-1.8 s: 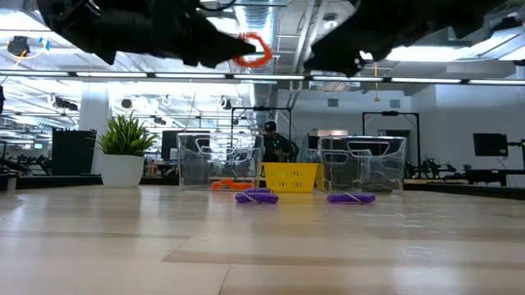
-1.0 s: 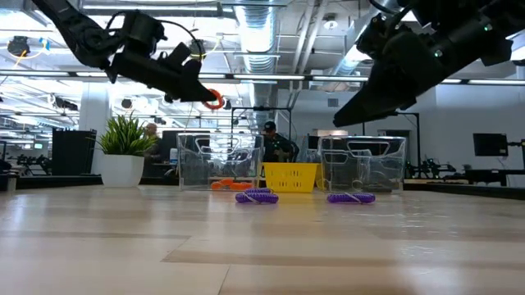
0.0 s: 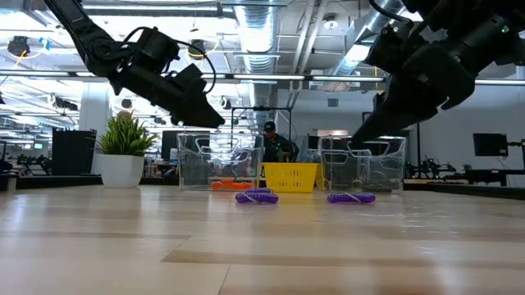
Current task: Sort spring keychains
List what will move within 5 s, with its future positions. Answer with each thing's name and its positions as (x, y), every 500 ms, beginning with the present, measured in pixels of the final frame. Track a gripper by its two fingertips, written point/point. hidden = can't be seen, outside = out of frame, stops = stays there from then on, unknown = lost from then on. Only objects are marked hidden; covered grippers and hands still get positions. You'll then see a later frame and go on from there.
purple spring keychain: (351, 197) (349, 197) (348, 197) (300, 98) hidden hidden hidden hidden hidden hidden hidden
purple spring keychain: (257, 198) (257, 198) (257, 198) (257, 198) (257, 198) (257, 198) (257, 198) (255, 198) (255, 197) (256, 197) (268, 142)
robot's left gripper: (218, 126)/(223, 123) (242, 102)/(243, 97) (244, 98)/(244, 93) (244, 97)/(244, 92) (245, 95)/(245, 90) (245, 96)/(244, 91) (243, 96)/(239, 89) (238, 105)/(234, 98) stops
robot's right gripper: (356, 139)/(353, 142) (354, 198)/(353, 194) (349, 211)/(349, 210) (298, 99)/(298, 99) (291, 119)/(292, 119) (291, 127)/(299, 126) (280, 125)/(277, 122) (265, 197)/(263, 189) (270, 203)/(266, 196) (273, 203)/(273, 203) (285, 147)/(285, 147)

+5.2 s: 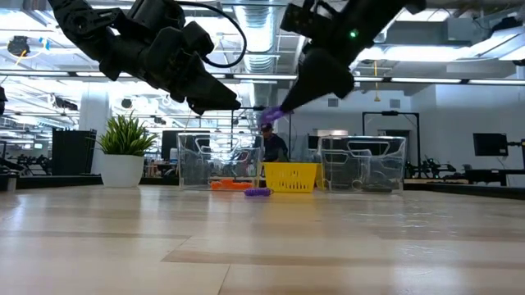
purple spring keychain: (274, 115) (289, 127) (290, 137) hidden hidden hidden hidden hidden hidden hidden hidden
purple spring keychain: (258, 192) (258, 192) (258, 192) (258, 192) (258, 192) (259, 192) (260, 193) (262, 193) (270, 190) (278, 141) (284, 119)
robot's left gripper: (238, 105)/(234, 99) (238, 105)/(234, 99) (238, 106)/(234, 100) (238, 106)/(234, 100) (237, 107)/(233, 101) (235, 111)/(231, 105) (233, 114)/(229, 108) stops
robot's right gripper: (284, 112)/(284, 111) (293, 122)/(293, 122) (294, 132)/(294, 132) (292, 133)/(296, 131) (277, 125)/(278, 125) (260, 164)/(260, 160) (257, 191)/(258, 186) (267, 208)/(268, 204) (269, 203)/(269, 202) (281, 142)/(281, 142) (283, 114)/(283, 114)

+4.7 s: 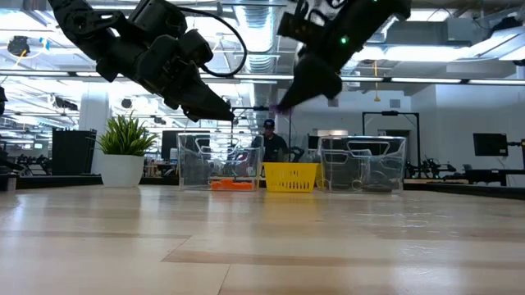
purple spring keychain: (280, 110) (287, 126) (291, 135) hidden hidden hidden hidden hidden hidden hidden hidden
robot's left gripper: (232, 116)/(228, 110) (232, 116)/(228, 110) (232, 116)/(228, 110) (232, 116)/(228, 110) (230, 119)/(225, 113) (198, 62)/(189, 52) (161, 63)/(150, 52) (158, 62)/(145, 50) (164, 66)/(157, 54) (164, 72)/(156, 61) (164, 71)/(156, 60)
robot's right gripper: (281, 112)/(281, 112) (288, 127)/(288, 127) (288, 135)/(289, 134) (287, 135)/(291, 133) (292, 117)/(293, 114) (352, 96)/(352, 97) (392, 93)/(389, 97) (394, 94)/(392, 98) (414, 58)/(409, 63) (428, 62)/(422, 67) (429, 62)/(423, 67)

